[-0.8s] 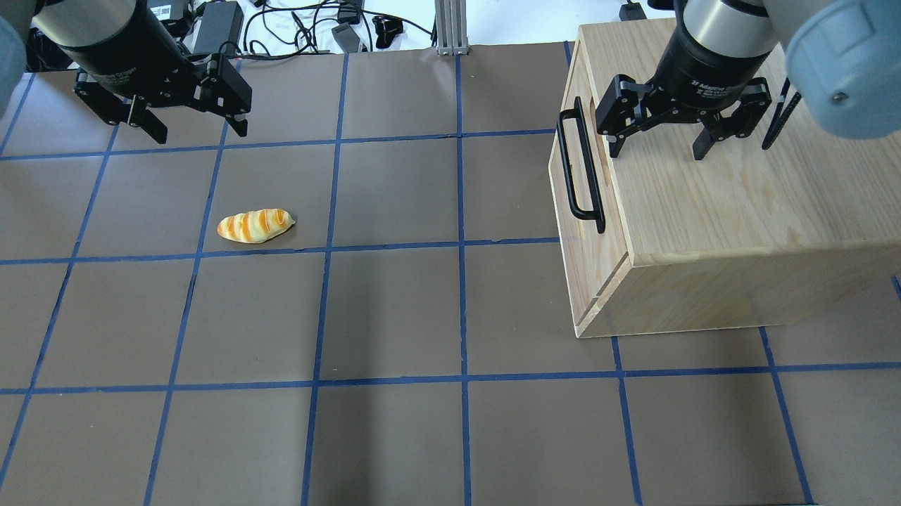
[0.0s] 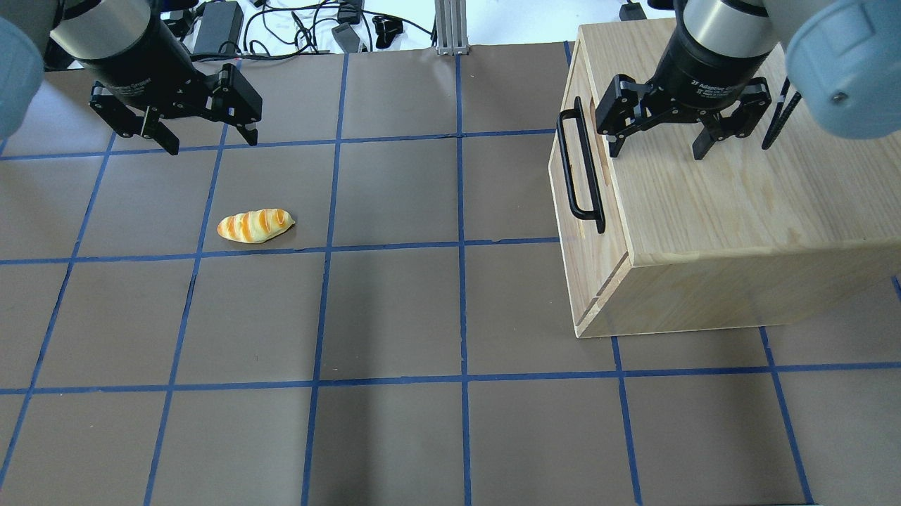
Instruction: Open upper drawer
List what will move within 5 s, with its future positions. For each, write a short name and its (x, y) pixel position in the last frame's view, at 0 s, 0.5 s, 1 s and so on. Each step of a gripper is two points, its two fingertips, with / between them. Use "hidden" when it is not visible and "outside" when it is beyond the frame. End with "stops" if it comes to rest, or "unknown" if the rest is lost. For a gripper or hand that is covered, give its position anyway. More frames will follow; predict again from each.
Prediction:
robot's left gripper: (180, 148)/(253, 140) (182, 142)/(253, 132) (202, 134)/(271, 122) (293, 127)/(357, 115) (397, 142)/(460, 127) (464, 162)/(525, 142) (495, 165)/(554, 139) (512, 172)/(570, 145) (516, 180)/(573, 152) stops

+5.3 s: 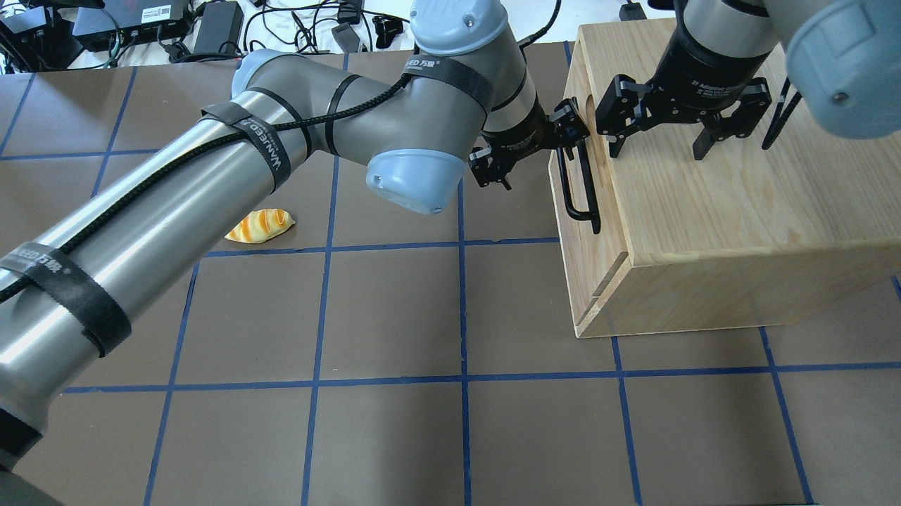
upper wooden drawer with black handle: (683, 166) (672, 167) (657, 167) (642, 167) (618, 167) (595, 167) (582, 167) (568, 167) (560, 168) stops
robot's left gripper: (507, 183)/(563, 157) (498, 185)/(555, 159) (490, 182)/(547, 157) (470, 182)/(527, 158) (451, 180)/(508, 157) (427, 177)/(484, 155) (408, 173)/(464, 153) (395, 173)/(452, 152) (388, 171)/(446, 150) (379, 158)/(441, 136) (327, 117)/(393, 95)

